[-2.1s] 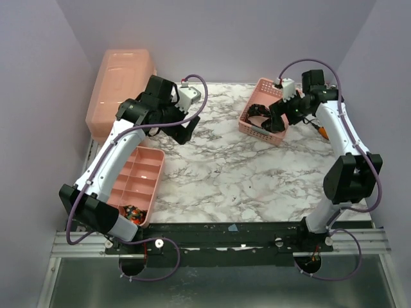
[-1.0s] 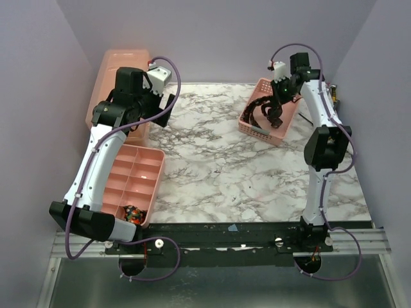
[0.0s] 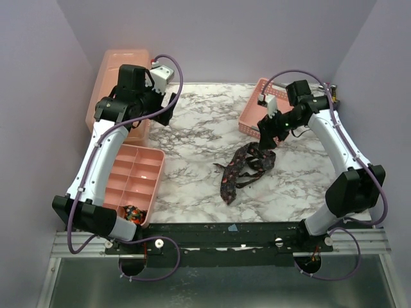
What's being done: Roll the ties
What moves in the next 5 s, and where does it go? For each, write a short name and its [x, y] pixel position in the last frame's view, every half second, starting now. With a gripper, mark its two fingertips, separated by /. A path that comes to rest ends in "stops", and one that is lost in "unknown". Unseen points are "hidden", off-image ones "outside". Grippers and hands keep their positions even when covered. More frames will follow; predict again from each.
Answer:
dark floral tie: [246, 168] [246, 169] [246, 169] [246, 169] [246, 169] [240, 173] [235, 175] [231, 170] [242, 155] [269, 151] [280, 160]
pink perforated basket: [270, 112] [270, 112] [258, 104] stops
robot's left gripper: [151, 102]/[173, 115] [148, 110]/[170, 123] [150, 113]/[171, 127] [203, 158]/[209, 180] [178, 127]/[193, 139] [161, 125]/[178, 135] [152, 123]/[170, 131] [152, 123]/[170, 130] [155, 121]/[172, 130] [218, 158]/[222, 174] [223, 169]/[224, 172]
robot's right gripper: [260, 148]/[269, 137] [286, 144]/[292, 142] [264, 126]/[270, 122] [265, 147]/[276, 140] [241, 172]/[246, 156] [233, 183]/[233, 165] [223, 189]/[219, 168] [213, 179]/[213, 173] [223, 126]/[223, 126] [283, 123]/[283, 123] [307, 134]/[307, 134]

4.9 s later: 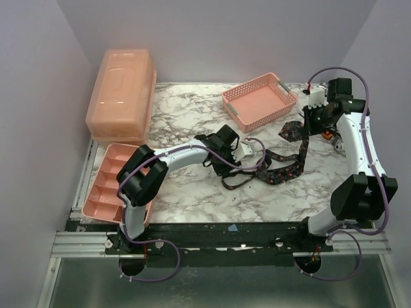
dark floral tie: [282, 160] [266, 157] [250, 178] [250, 178] [250, 178] [251, 178] [251, 180] [251, 183] [250, 183] [251, 183] [256, 178]
robot's left gripper: [224, 169]/[226, 175] [195, 143]/[195, 143] [176, 170]/[178, 183] [195, 146]/[202, 164] [236, 152]/[240, 170] [231, 172]/[231, 174] [191, 200]/[192, 205] [189, 164]/[195, 178] [199, 165]/[205, 177] [203, 176]/[203, 177] [217, 152]/[217, 152]
robot's right gripper: [305, 134]/[305, 134] [305, 131]/[305, 131] [298, 167]/[315, 164] [267, 156]/[278, 151] [266, 172]/[273, 170] [270, 174]/[273, 173] [273, 173]/[273, 173] [276, 173]/[276, 173] [277, 169]/[277, 169] [283, 168]/[283, 168] [303, 168]/[303, 168]

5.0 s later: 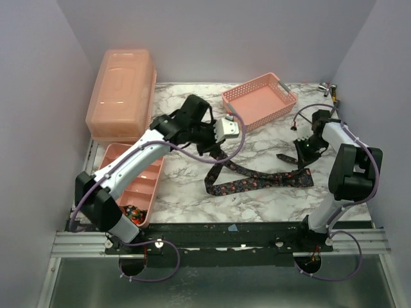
dark floral tie: [256, 178] [254, 182] [247, 184] [244, 183] [241, 179] [239, 176] [239, 176] [239, 176] [239, 176] [241, 173] [248, 171]
robot's left gripper: [220, 150]/[220, 150] [178, 186]/[177, 189] [188, 155]/[188, 172] [188, 184]/[189, 192] [184, 166]/[186, 170] [184, 165]/[186, 171] [182, 168]/[185, 174] [182, 166]/[184, 172] stops
robot's right gripper: [300, 168]/[300, 168] [305, 172]/[308, 172] [306, 171]/[315, 168] [303, 188]/[310, 186] [307, 168]/[313, 166] [296, 174]/[304, 171] [301, 173]/[301, 173] [305, 166]/[309, 165] [295, 176]/[302, 174] [302, 172]/[302, 172] [326, 166]/[328, 166]

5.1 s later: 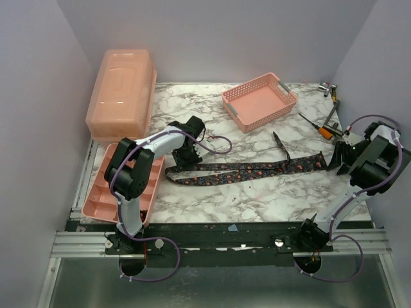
dark floral tie: [250, 171] [254, 170] [254, 170] [254, 170] [254, 170] [254, 170] [254, 170] [254, 172] [255, 174] [266, 177] [268, 178]
robot's left gripper: [179, 165]/[182, 171] [190, 156]/[194, 168] [186, 170]/[187, 173] [187, 172]/[187, 172] [187, 162]/[190, 170] [188, 167]/[190, 176] [188, 170]/[188, 170] [174, 187]/[174, 187] [168, 184]/[169, 187] [186, 156]/[192, 176] [182, 131]/[197, 151]
robot's right gripper: [327, 170]/[337, 173] [319, 154]/[330, 156] [279, 145]/[289, 143] [284, 146]/[286, 145] [299, 148]/[299, 148] [304, 158]/[304, 158] [305, 162]/[311, 162] [305, 162]/[314, 163] [310, 164]/[319, 165] [329, 172]/[339, 173] [319, 160]/[333, 158]

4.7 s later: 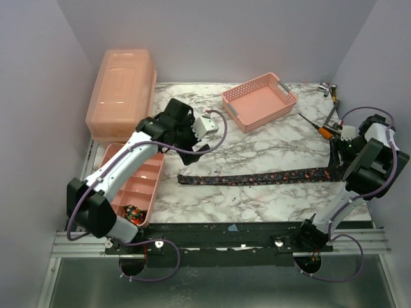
dark floral tie: [268, 178] [268, 178] [268, 178] [271, 178] [277, 178] [288, 175] [295, 169] [295, 169] [294, 169] [291, 169] [290, 170]
robot's left gripper: [189, 140]/[198, 160] [184, 139]/[198, 157] [181, 153]/[196, 166] [177, 159]/[192, 172] [179, 161]/[194, 174] [185, 165]/[199, 175] [190, 165]/[201, 172] [224, 161]/[232, 170] [236, 169]/[245, 170] [223, 168]/[231, 166] [222, 153]/[229, 159]
robot's right gripper: [329, 168]/[342, 168] [314, 164]/[325, 162] [267, 171]/[272, 168] [255, 180]/[258, 179] [270, 179]/[273, 178] [295, 177]/[298, 177] [302, 158]/[310, 156] [296, 118]/[310, 117] [285, 139]/[297, 144] [283, 143]/[295, 147] [265, 159]/[276, 151]

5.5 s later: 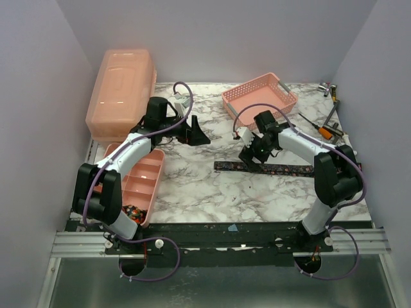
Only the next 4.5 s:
robot's left gripper: [201, 137]/[211, 141] [190, 132]/[201, 135] [191, 135]/[201, 140] [192, 137]/[202, 143] [192, 139]/[202, 144] [201, 154]/[210, 157] [208, 163]/[214, 162] [213, 166]/[218, 165] [216, 167]/[216, 167] [214, 166]/[214, 166]
robot's right gripper: [250, 171]/[257, 156] [247, 173]/[250, 163] [273, 174]/[280, 157] [290, 180]/[296, 165] [291, 178]/[296, 163] [275, 124]/[291, 115] [258, 156]/[265, 158] [244, 161]/[246, 162] [233, 164]/[233, 164] [228, 165]/[229, 165]

